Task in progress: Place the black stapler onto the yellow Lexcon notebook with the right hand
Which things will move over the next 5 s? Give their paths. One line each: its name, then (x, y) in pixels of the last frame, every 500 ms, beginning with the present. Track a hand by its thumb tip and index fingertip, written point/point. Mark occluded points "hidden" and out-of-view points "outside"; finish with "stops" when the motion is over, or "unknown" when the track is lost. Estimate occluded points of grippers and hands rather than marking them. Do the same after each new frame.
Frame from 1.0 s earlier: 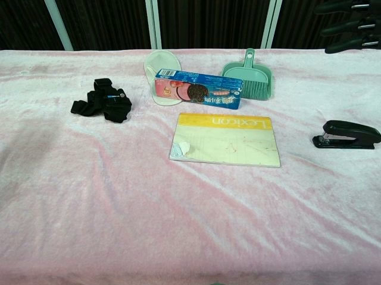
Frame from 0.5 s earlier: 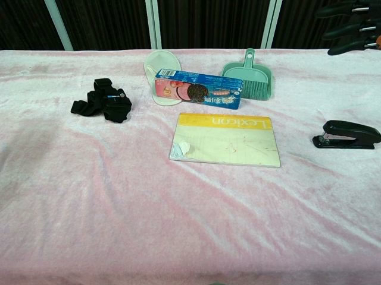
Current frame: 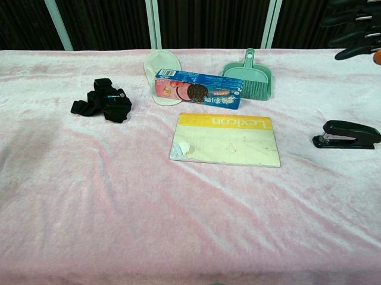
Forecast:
black stapler: (348, 135) (348, 135) (348, 135) (348, 135) (348, 135) (347, 134) (343, 128) (314, 114) (271, 106) (231, 115) (229, 123)
robot hand: (373, 58)/(335, 58) outside (370, 127)/(355, 93) (359, 132)/(347, 104) (350, 136)/(340, 114) (344, 137)/(338, 123) (338, 130)/(334, 118) (310, 116)/(305, 102) (264, 105)/(263, 92) (223, 113)/(224, 101) (220, 124)/(220, 112)

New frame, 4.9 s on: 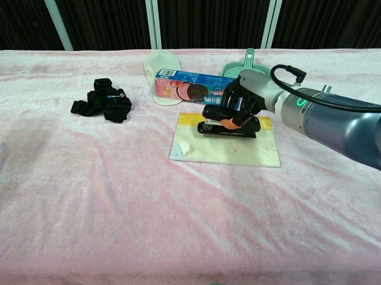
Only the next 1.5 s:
robot hand: (220, 122)/(221, 110) (221, 128)/(218, 117) (240, 129)/(233, 91) (301, 103)/(289, 55)

